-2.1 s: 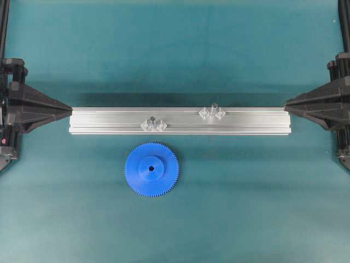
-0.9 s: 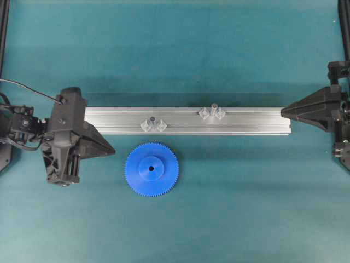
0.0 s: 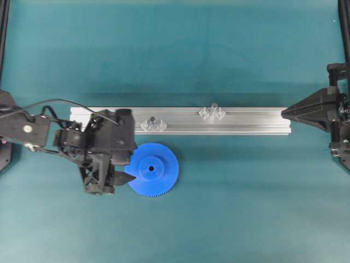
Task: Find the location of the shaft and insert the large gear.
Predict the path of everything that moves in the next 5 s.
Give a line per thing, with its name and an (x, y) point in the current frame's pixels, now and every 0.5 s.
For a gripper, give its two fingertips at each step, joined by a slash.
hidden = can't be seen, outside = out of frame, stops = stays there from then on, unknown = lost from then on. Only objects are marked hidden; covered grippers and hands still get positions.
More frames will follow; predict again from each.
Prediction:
large blue gear: (151, 169) (151, 169) (151, 169) (151, 169) (151, 169) (151, 169) (151, 169) (152, 169) (152, 169) (152, 169) (161, 162)
robot's left gripper: (144, 145)/(140, 183) (160, 155)/(157, 191) (165, 157)/(161, 193) (164, 155)/(160, 190) (161, 153)/(157, 188) (156, 150)/(152, 184) (160, 151)/(157, 186) (163, 152)/(160, 186) (165, 152)/(162, 187) (163, 158)/(161, 185) (168, 153)/(166, 181)
robot's right gripper: (284, 113)/(284, 112) (285, 112)/(285, 112) (292, 113)/(292, 112) stops

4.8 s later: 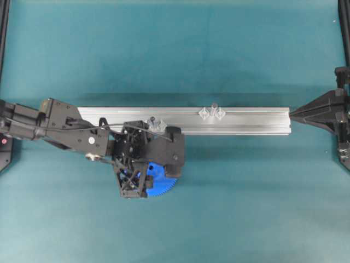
large blue gear: (151, 169) (176, 151) (196, 121) (211, 108) (217, 107) (217, 106) (218, 113) (219, 107) (221, 106) (215, 104) (213, 108)
robot's left gripper: (164, 157)/(162, 184) (184, 137)/(181, 167) (205, 98)/(204, 129) (219, 93)/(219, 124) (226, 89)/(226, 118) (226, 89)/(227, 118) (227, 100)/(228, 130) (220, 84)/(223, 112) (212, 86)/(215, 113) (206, 92)/(208, 119) (211, 104)/(213, 132)

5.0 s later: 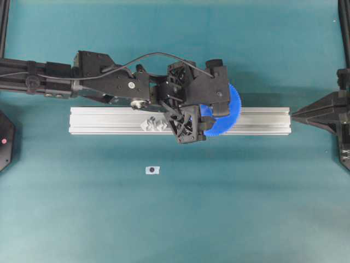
robot's left gripper: (211, 104)/(213, 132) (222, 93)/(224, 122) (225, 91)/(228, 119) (226, 89)/(229, 117) (226, 86)/(228, 121) (234, 87)/(237, 122) (228, 66)/(231, 97) (223, 72)/(226, 101) (219, 66)/(223, 95) (211, 78)/(214, 110) (189, 78)/(192, 112)

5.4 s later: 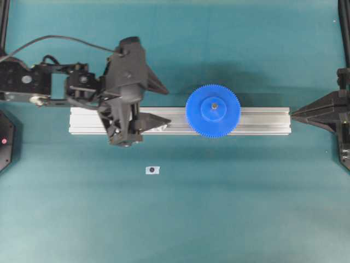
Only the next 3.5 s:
robot's left gripper: (171, 86)/(173, 121) (163, 89)/(164, 125) (163, 92)/(163, 127) stops

